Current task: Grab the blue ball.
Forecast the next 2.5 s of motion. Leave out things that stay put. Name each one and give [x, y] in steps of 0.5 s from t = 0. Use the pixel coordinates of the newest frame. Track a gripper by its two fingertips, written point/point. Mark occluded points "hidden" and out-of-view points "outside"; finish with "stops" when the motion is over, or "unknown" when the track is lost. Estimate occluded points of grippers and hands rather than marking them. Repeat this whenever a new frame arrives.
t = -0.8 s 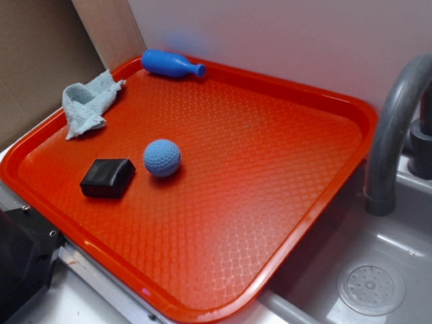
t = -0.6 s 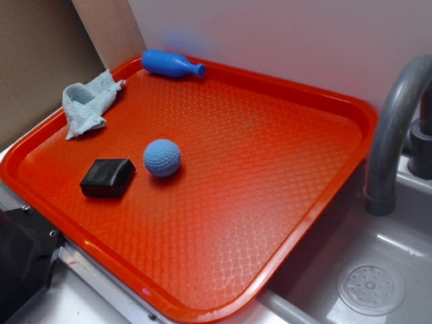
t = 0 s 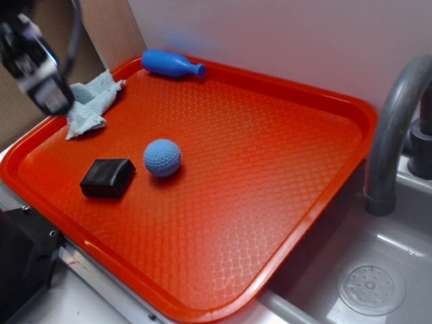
blue dimpled ball: [162, 158] [162, 158] [162, 158] [162, 158] [146, 157] [131, 156]
robot's right gripper: [55, 65]/[70, 91] [80, 79]/[88, 109] [146, 106]/[161, 141] [185, 133]/[199, 169] [156, 150]/[169, 187] [119, 131]/[129, 155]

